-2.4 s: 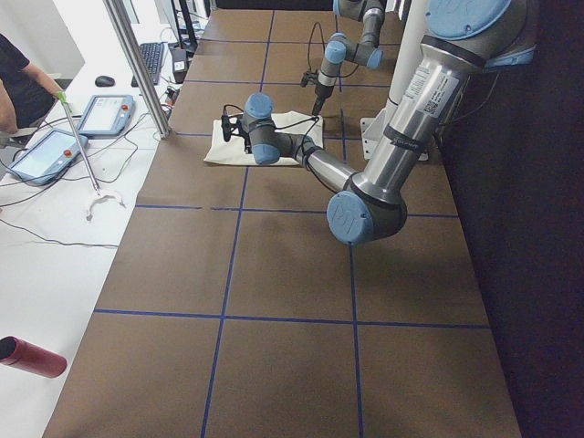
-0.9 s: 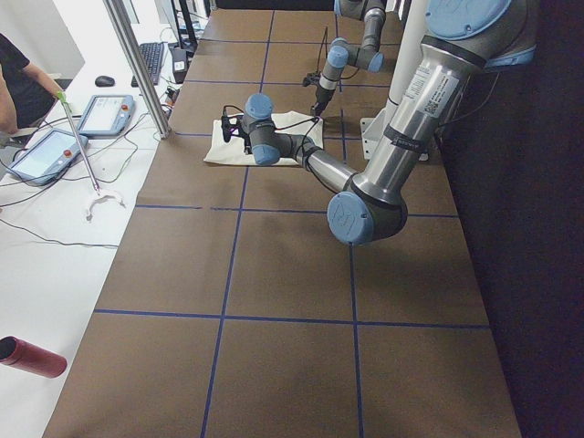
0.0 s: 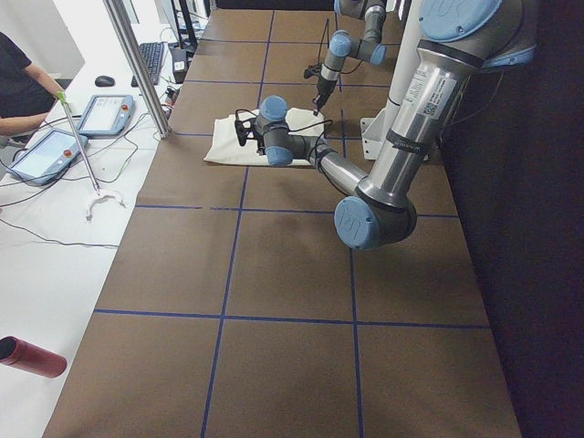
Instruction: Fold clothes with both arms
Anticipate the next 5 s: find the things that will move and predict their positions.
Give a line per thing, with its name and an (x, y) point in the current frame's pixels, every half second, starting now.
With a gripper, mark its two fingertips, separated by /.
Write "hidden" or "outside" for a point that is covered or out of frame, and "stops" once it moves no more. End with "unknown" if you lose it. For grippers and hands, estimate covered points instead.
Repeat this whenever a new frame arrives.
robot's left gripper: (259, 152)/(256, 139) (302, 152)/(297, 141) (317, 162)/(312, 151) (325, 165)/(319, 155) (324, 163)/(322, 159) (324, 156)/(323, 155) (333, 141)/(332, 140) (343, 122)/(343, 121) (316, 127)/(315, 126) (290, 134)/(290, 133) (279, 136)/(279, 135)
robot's right gripper: (315, 115)/(315, 115) (315, 114)/(316, 114) (316, 114)/(316, 114) (316, 114)/(316, 114) (316, 114)/(316, 114) (316, 113)/(317, 113) (326, 109)/(326, 108) (334, 97)/(334, 97) (308, 96)/(308, 96) (289, 98)/(290, 97) (280, 101)/(281, 101)

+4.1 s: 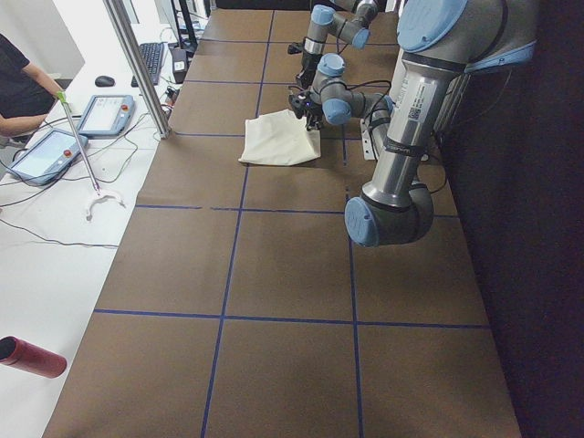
robot's left gripper: (309, 129)/(308, 128) (287, 134)/(287, 134) (277, 138)/(276, 137) (269, 144)/(269, 143) (264, 145)/(263, 144) (258, 144)/(258, 142) (262, 151)/(261, 143) (262, 155)/(262, 155) (271, 155)/(271, 155) (287, 155)/(287, 154) (304, 155)/(304, 155)
robot's right gripper: (302, 96)/(303, 96) (287, 98)/(287, 97) (278, 103)/(279, 102) (274, 106)/(274, 106) (269, 108)/(269, 108) stops

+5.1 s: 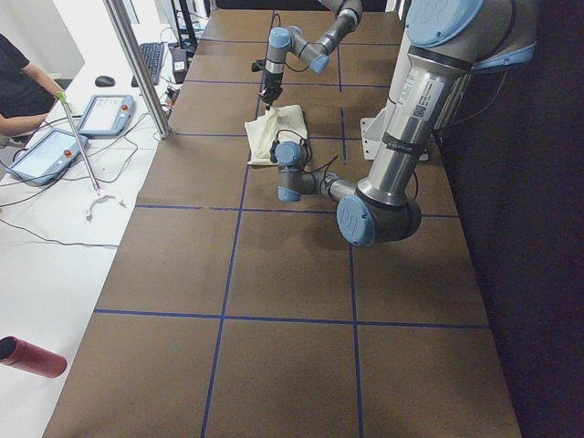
robot's left gripper: (306, 156)/(306, 156) (307, 157)/(307, 157) (289, 137)/(289, 137) (289, 135)/(289, 135) (292, 144)/(292, 144) (292, 153)/(292, 153) (289, 158)/(289, 158) (279, 162)/(279, 162) (273, 156)/(273, 156) (269, 153)/(269, 152) (262, 151)/(262, 151)
robot's right gripper: (268, 110)/(269, 110) (268, 110)/(269, 110) (268, 110)/(269, 110) (268, 110)/(269, 110) (269, 110)/(269, 110) (269, 110)/(269, 110) (268, 110)/(269, 110) (268, 110)/(269, 110) (263, 110)/(273, 106) (259, 103)/(271, 99) (290, 115)/(294, 113)

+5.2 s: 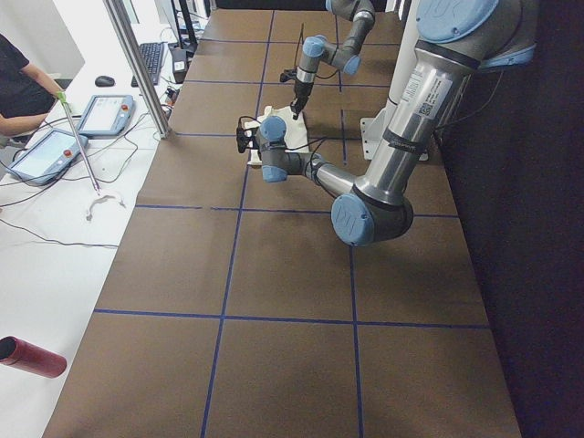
robot's left gripper: (259, 148)/(259, 148) (258, 143)/(258, 142) (257, 144)/(257, 144) (266, 129)/(266, 129) (280, 121)/(280, 121) (274, 126)/(274, 126) (242, 127)/(242, 127) (236, 134)/(236, 134) (240, 157)/(240, 157) (220, 213)/(220, 213) (209, 277)/(211, 275)
robot's right gripper: (294, 120)/(295, 119) (275, 120)/(275, 120) (251, 104)/(251, 104) (249, 87)/(249, 87) (256, 79)/(256, 79) (257, 79)/(257, 79) (257, 80)/(257, 80) (260, 77)/(260, 77) (265, 53)/(265, 53) (271, 21)/(271, 21) (282, 13)/(282, 11)

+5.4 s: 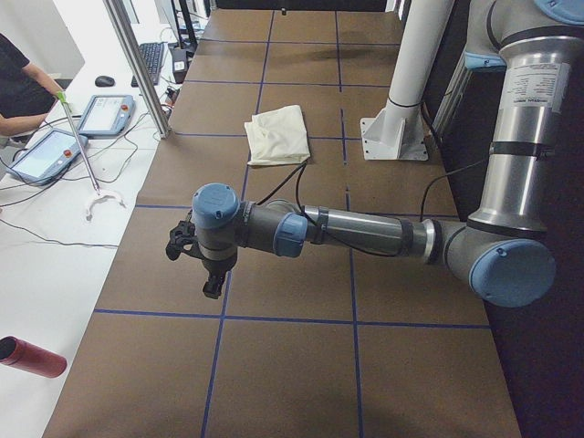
robot's left gripper: (218, 292)/(225, 274) (245, 309)/(254, 276) (260, 315)/(270, 283) (260, 313)/(269, 280) (259, 311)/(268, 279) stops
robot's right gripper: (284, 15)/(286, 8) (286, 16)/(289, 9) (288, 18)/(291, 10) (293, 19)/(294, 11) (293, 16)/(294, 10) stops

